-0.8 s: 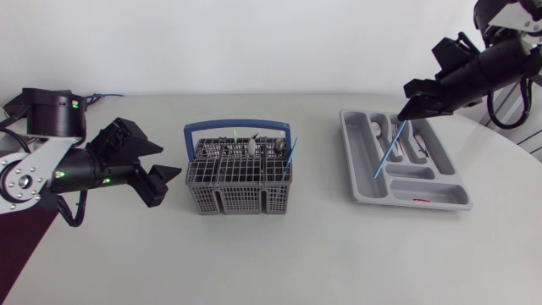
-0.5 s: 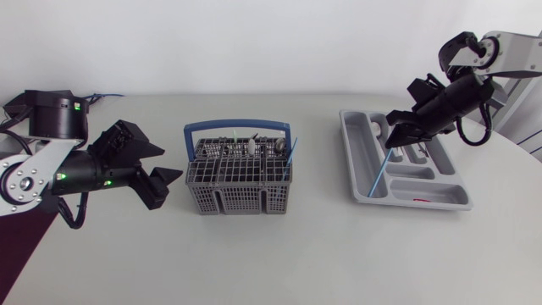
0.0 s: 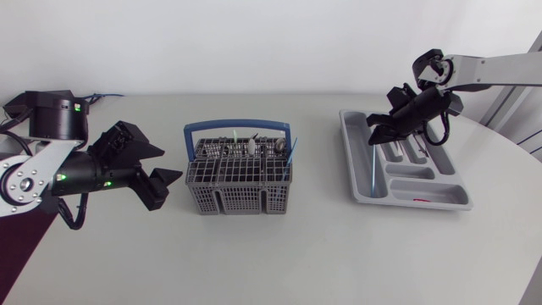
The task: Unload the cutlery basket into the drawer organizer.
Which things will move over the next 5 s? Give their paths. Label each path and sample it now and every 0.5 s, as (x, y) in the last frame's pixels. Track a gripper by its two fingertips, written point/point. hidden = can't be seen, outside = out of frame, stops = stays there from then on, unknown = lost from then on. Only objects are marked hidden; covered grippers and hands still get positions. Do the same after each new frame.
blue chopstick: (373, 168) (363, 175) stops
blue chopstick: (286, 169) (286, 169) (286, 169) (286, 169) (286, 169) (286, 169) (286, 168) (291, 156) (300, 138) (332, 126) (378, 140)
robot's left gripper: (166, 158)/(188, 187) (166, 158)/(188, 187) (169, 161)/(191, 190) (190, 164)/(210, 198) (216, 180)/(231, 215) (224, 179)/(239, 213) (225, 179)/(240, 213) (226, 179)/(241, 214) (227, 180)/(242, 215) (225, 181)/(240, 216) (219, 178)/(235, 216)
robot's right gripper: (369, 145)/(370, 145) (359, 136)/(373, 137) (330, 142)/(349, 140) (300, 151)/(319, 145) (292, 153)/(306, 148) (291, 150)/(300, 147) (289, 147)/(293, 146) (292, 145)/(293, 145) (306, 118)/(307, 117) (340, 97)/(341, 97) (399, 113)/(400, 113)

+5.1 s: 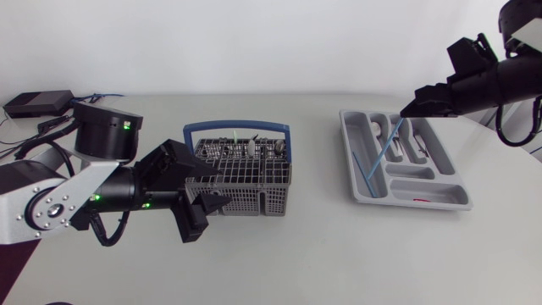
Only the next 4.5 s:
blue chopstick: (388, 144) (371, 159) (362, 173) (356, 174) stops
robot's left gripper: (218, 178)/(235, 216) (217, 180)/(233, 217) (215, 179)/(232, 216) (186, 187)/(205, 220) (189, 205)/(200, 224) (196, 210)/(201, 217) (197, 194)/(201, 201) (189, 183)/(194, 188) (187, 177)/(192, 183) (206, 161)/(211, 166)
robot's right gripper: (399, 117)/(400, 117) (378, 134)/(379, 135) (363, 137)/(367, 138) (350, 123)/(369, 124) (308, 137)/(315, 137) (283, 139)/(284, 139) (282, 148)/(283, 148) (284, 166)/(285, 166) (276, 170)/(277, 170) (275, 186)/(276, 186)

